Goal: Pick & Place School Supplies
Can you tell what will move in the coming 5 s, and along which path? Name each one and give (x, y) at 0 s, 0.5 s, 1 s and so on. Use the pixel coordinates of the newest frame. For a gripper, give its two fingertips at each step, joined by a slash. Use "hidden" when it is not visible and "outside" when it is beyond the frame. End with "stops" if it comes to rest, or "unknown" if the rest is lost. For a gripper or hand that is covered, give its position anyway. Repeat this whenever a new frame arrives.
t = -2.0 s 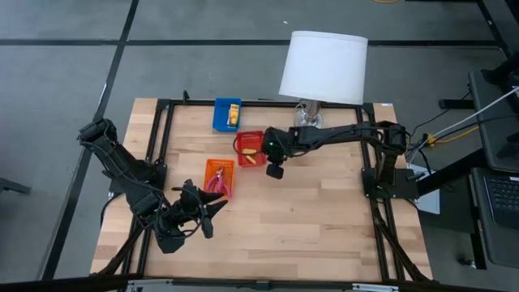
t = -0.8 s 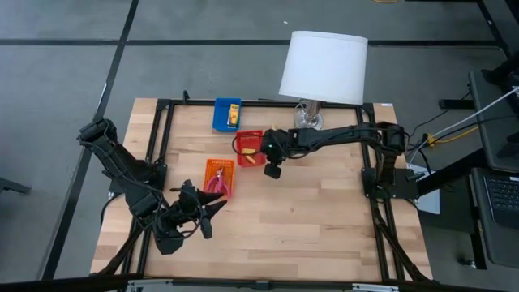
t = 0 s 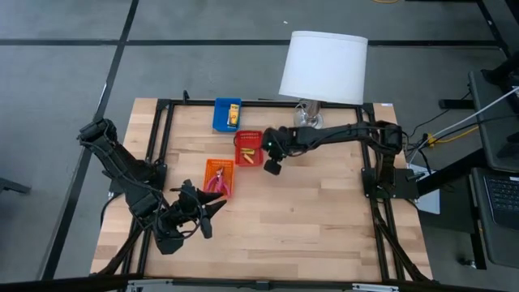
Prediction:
small yellow eraser: hidden hidden hidden hidden hidden hidden hidden hidden (263, 152) (255, 148) (253, 142)
robot's right gripper: (270, 154)/(270, 153) (269, 140)/(273, 138) (270, 131)/(274, 130) (271, 131)/(278, 129) (272, 133)/(279, 130) (273, 131)/(280, 129) (273, 134)/(280, 132) (276, 134)/(278, 133) (276, 137)/(277, 137) (259, 153)/(260, 152) (256, 147)/(257, 147)

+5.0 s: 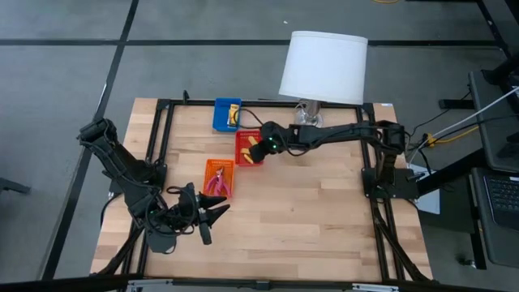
robot's left gripper: (227, 198)/(230, 205) (227, 197)/(230, 203) (226, 195)/(230, 202) (227, 196)/(230, 203) (228, 194)/(231, 200) (230, 190)/(233, 196) (233, 187)/(237, 193) stops
robot's right gripper: (256, 147)/(257, 147) (251, 143)/(257, 140) (274, 140)/(276, 136) (282, 151)/(280, 146) (276, 147)/(273, 139) (274, 145)/(272, 137) (273, 145)/(273, 138) (271, 141)/(273, 139) (270, 129)/(270, 129) stops

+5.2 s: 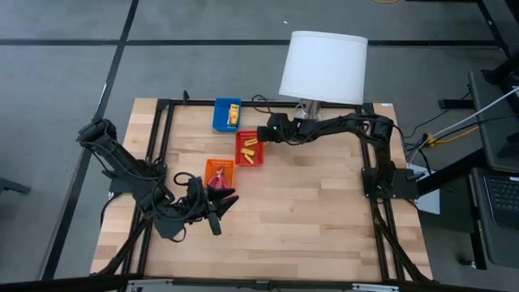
small yellow eraser: (268, 141) (268, 143) hidden hidden (284, 192) hidden hidden hidden (270, 178) (253, 151) (248, 147)
robot's left gripper: (235, 190)/(239, 196) (236, 192)/(239, 198) (236, 196)/(238, 202) (234, 200)/(236, 207) (231, 205)/(233, 213) (232, 214)/(233, 222) (232, 216)/(233, 224) (226, 216)/(228, 224) (227, 215)/(228, 223) (231, 216)/(233, 224) (235, 214)/(238, 221)
robot's right gripper: (268, 134)/(268, 134) (269, 142)/(269, 142) (281, 167)/(281, 167) (292, 189)/(293, 188) (294, 201)/(295, 196) (285, 200)/(286, 189) (283, 200)/(284, 189) (283, 197)/(283, 193) (265, 181)/(267, 177) (252, 148)/(253, 144) (247, 150)/(248, 146)

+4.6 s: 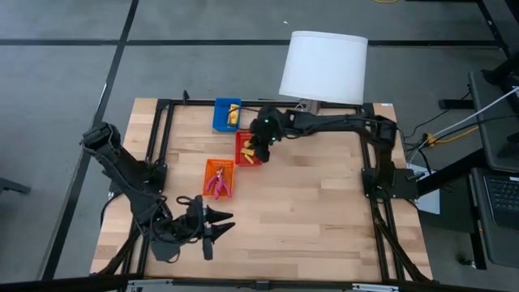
robot's left gripper: (233, 216)/(235, 223) (235, 214)/(238, 221) (235, 214)/(237, 221) (230, 210)/(232, 218) (247, 193)/(248, 201) (234, 170)/(233, 177) (216, 168)/(216, 174) (206, 152)/(206, 158) stops
robot's right gripper: (249, 148)/(249, 144) (247, 148)/(248, 144) (246, 151)/(247, 144) (250, 150)/(251, 143) (283, 172)/(285, 165) (297, 178)/(300, 172) (303, 179)/(307, 173) (310, 183)/(314, 177) (306, 203)/(309, 196) (303, 160)/(309, 155) (302, 165)/(303, 156)

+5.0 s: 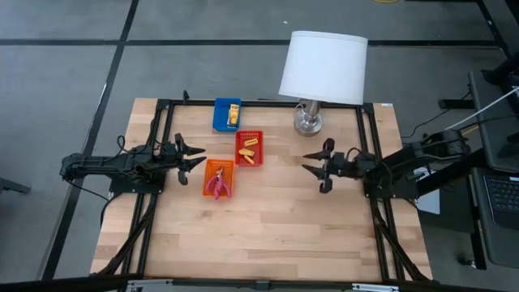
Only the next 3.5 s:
robot's right gripper: (302, 165)/(303, 156) (313, 161)/(314, 153) (326, 161)/(327, 152) stops

